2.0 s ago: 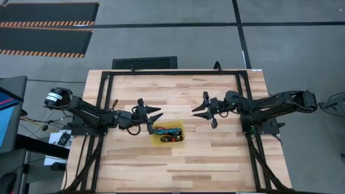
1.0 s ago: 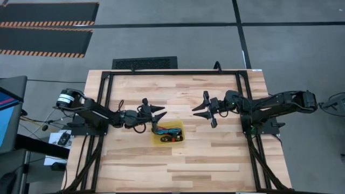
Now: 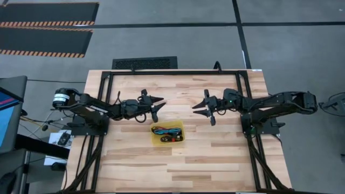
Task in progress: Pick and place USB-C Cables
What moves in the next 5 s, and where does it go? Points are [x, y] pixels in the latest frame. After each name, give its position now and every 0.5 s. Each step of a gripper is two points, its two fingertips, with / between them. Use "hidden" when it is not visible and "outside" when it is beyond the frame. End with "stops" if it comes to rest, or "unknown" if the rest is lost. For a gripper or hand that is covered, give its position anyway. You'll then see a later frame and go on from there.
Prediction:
robot's left gripper: [164, 99]/[166, 102] [163, 96]/[164, 100] [163, 97]/[165, 101] [161, 94]/[162, 98] [150, 90]/[151, 94] [155, 93]/[156, 97] [159, 96]/[161, 100] [159, 96]/[160, 100] [159, 96]/[160, 100] [159, 96]/[160, 100] [156, 94]/[158, 98]
robot's right gripper: [193, 112]/[192, 108] [193, 112]/[192, 108] [193, 112]/[192, 108] [194, 108]/[194, 104] [204, 106]/[203, 101] [207, 107]/[206, 102] [207, 110]/[206, 105] [210, 106]/[208, 102] stops

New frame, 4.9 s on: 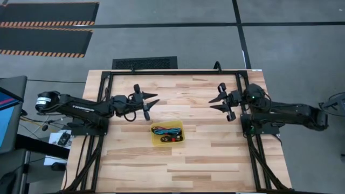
robot's left gripper: [158, 95]/[160, 99] [151, 93]/[153, 97] [150, 94]/[152, 98] [140, 91]/[142, 95] [131, 94]/[132, 98] [131, 100]/[132, 104] [132, 103]/[133, 107] [133, 103]/[133, 107] [133, 103]/[134, 107] stops
robot's right gripper: [211, 106]/[209, 102] [215, 106]/[214, 102] [224, 108]/[223, 103] [228, 108]/[227, 103] [231, 108]/[230, 103] [228, 108]/[227, 103] [226, 108]/[225, 103] [224, 108]/[223, 104] [223, 109]/[222, 105] [223, 109]/[222, 105] [219, 109]/[219, 105]

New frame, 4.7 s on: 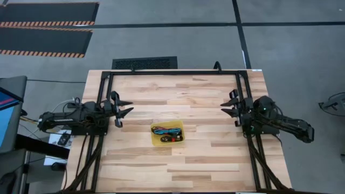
robot's right gripper: [222, 109]/[221, 105] [218, 108]/[218, 107] [217, 108]/[217, 108] stops

